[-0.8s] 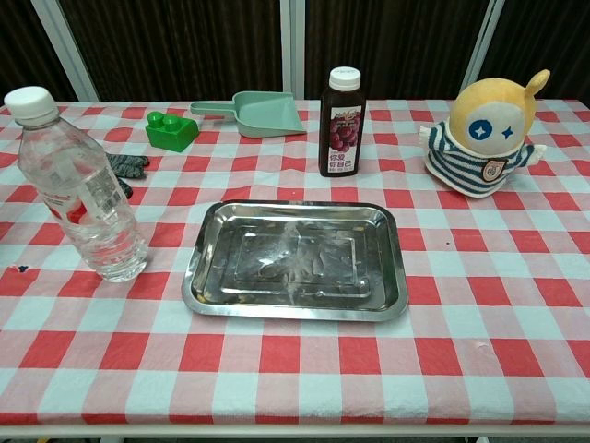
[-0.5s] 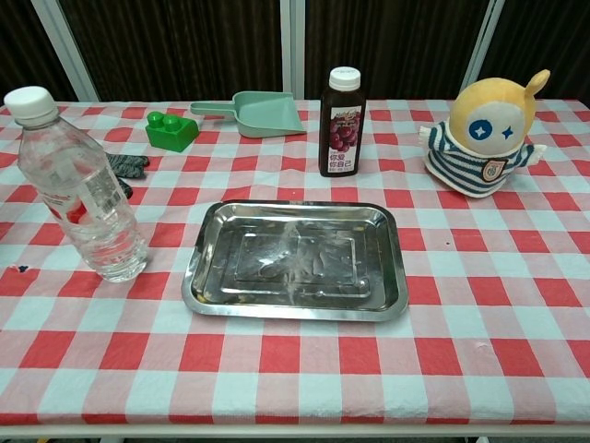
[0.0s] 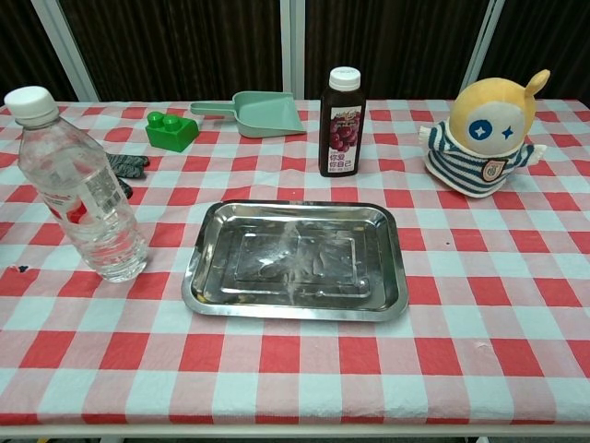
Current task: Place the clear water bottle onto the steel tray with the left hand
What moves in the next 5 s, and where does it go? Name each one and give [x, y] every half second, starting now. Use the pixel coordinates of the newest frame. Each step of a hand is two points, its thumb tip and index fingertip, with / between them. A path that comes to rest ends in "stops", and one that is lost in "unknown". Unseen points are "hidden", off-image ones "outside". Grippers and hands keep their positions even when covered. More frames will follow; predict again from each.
clear water bottle: [79, 188] [79, 188] [78, 189] [73, 189] [62, 155] [73, 107] [91, 91] [136, 58] [102, 18] [115, 32] [132, 38]
left robot hand: outside [27, 201]/[22, 123] [73, 201]/[70, 130] [106, 196]/[101, 136] [89, 145]/[77, 106] [109, 97]/[91, 57] [130, 84]/[111, 39] [174, 47]/[155, 18] [140, 2]/[124, 0] [152, 11]/[135, 0] [169, 13]/[151, 0]

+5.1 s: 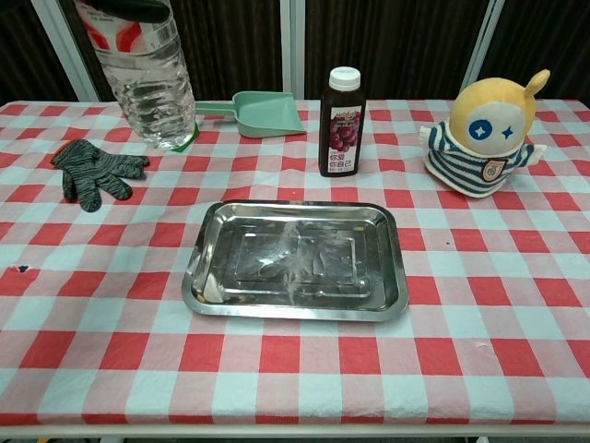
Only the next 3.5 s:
clear water bottle: [133, 39] [214, 114] [236, 149] [246, 188] stops
left robot hand: [170, 13]/[152, 0] [254, 102]/[234, 52] [279, 160]/[266, 99] [285, 203]/[279, 148] [288, 209]/[298, 152] [293, 181]/[304, 73] [292, 108]/[305, 19] outside

